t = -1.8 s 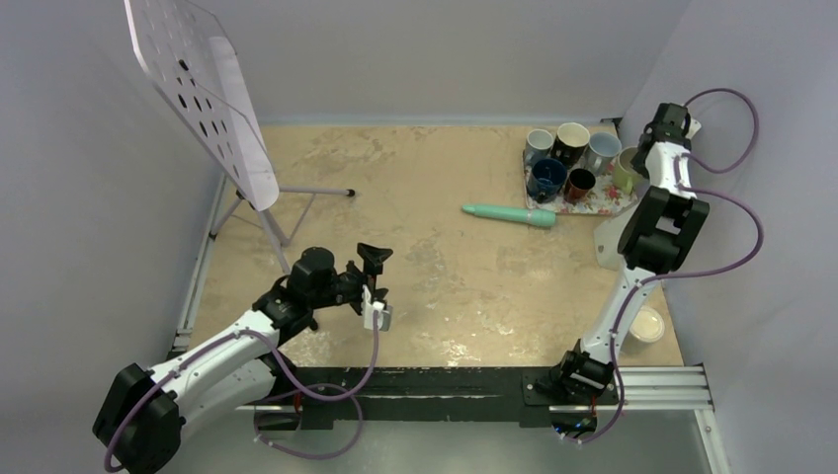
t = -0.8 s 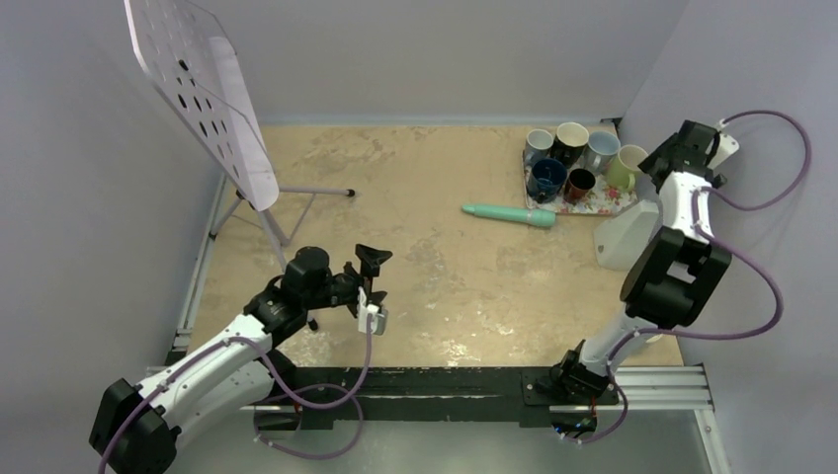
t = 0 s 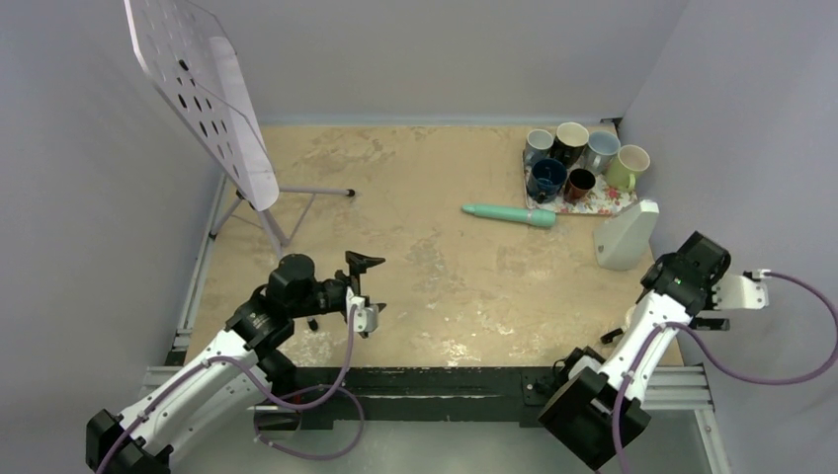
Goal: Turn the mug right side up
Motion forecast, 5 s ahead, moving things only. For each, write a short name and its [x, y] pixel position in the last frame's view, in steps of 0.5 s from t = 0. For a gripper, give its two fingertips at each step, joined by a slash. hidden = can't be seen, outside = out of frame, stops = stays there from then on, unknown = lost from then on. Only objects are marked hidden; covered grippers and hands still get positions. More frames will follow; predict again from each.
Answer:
cream mug with black handle: [640, 325] [640, 325] [634, 324] [606, 310] [545, 284] [492, 258] [492, 258] [492, 258] [495, 270] [469, 259] [439, 246]
robot's left gripper: [385, 261]/[386, 303] [381, 255]/[385, 298] [379, 252]/[384, 292] [379, 250]/[385, 289] [379, 249]/[386, 289] [379, 252]/[386, 293] [371, 245]/[388, 285] [368, 243]/[386, 283] [367, 243]/[385, 282] [382, 261]/[395, 302] [403, 228]/[416, 270]
robot's right gripper: [681, 274]/[685, 316] [664, 292]/[667, 328] [621, 275]/[630, 309] [586, 269]/[598, 300] [509, 238]/[529, 262] [470, 216]/[500, 226] [464, 265]/[477, 234] [475, 277]/[469, 252] [472, 263]/[472, 261] [430, 220]/[432, 216] [427, 204]/[430, 201]

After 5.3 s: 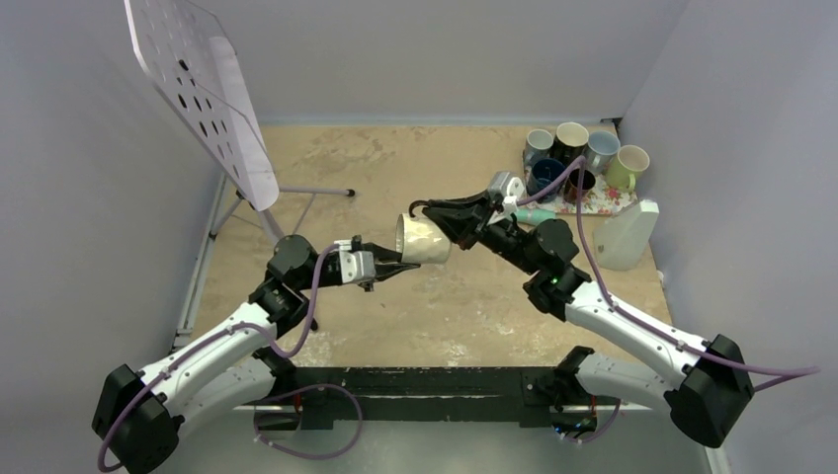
cream mug with black handle: [423, 238] [401, 254] [382, 272] [379, 277] [410, 249] [518, 196] [600, 167] [621, 166] [622, 166] [620, 171] [618, 174]
robot's left gripper: [418, 255]/[419, 258] [400, 260]/[400, 262] [366, 291]/[365, 292] [367, 285]/[366, 286] [384, 262]/[373, 277] [388, 251]/[376, 274] [384, 259]/[374, 284] stops
robot's right gripper: [424, 206]/[426, 202] [418, 226]/[444, 192] [361, 249]/[391, 223] [374, 272]/[398, 252] [411, 259]/[416, 256] [534, 178]/[539, 178] [622, 172]/[627, 174] [640, 175]/[645, 177] [640, 176]/[645, 178] [636, 185]/[640, 187] [635, 188]/[639, 191]

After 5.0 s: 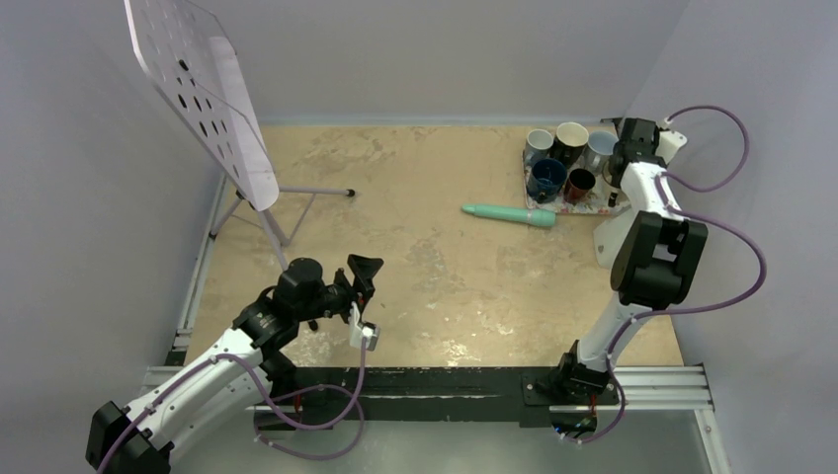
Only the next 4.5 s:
cream mug with black handle: [618, 174] [612, 168] [617, 170] [618, 175] [611, 182] [607, 185] stops
robot's left gripper: [382, 261]/[375, 288] [383, 263]/[376, 290] [383, 265]/[376, 292] [383, 265]/[375, 293] [383, 266]/[375, 293] [383, 265]/[375, 293] [383, 265]/[375, 293] [356, 233]/[383, 266] [321, 236]/[360, 247] [304, 240]/[344, 246]
robot's right gripper: [635, 188]/[639, 191] [626, 178]/[629, 181] [627, 178]/[630, 181] [634, 186]/[638, 189] [621, 195]/[625, 198] [615, 195]/[619, 198] [616, 178]/[630, 189] [564, 156]/[601, 167] [528, 213]/[568, 209] [547, 220]/[590, 219]

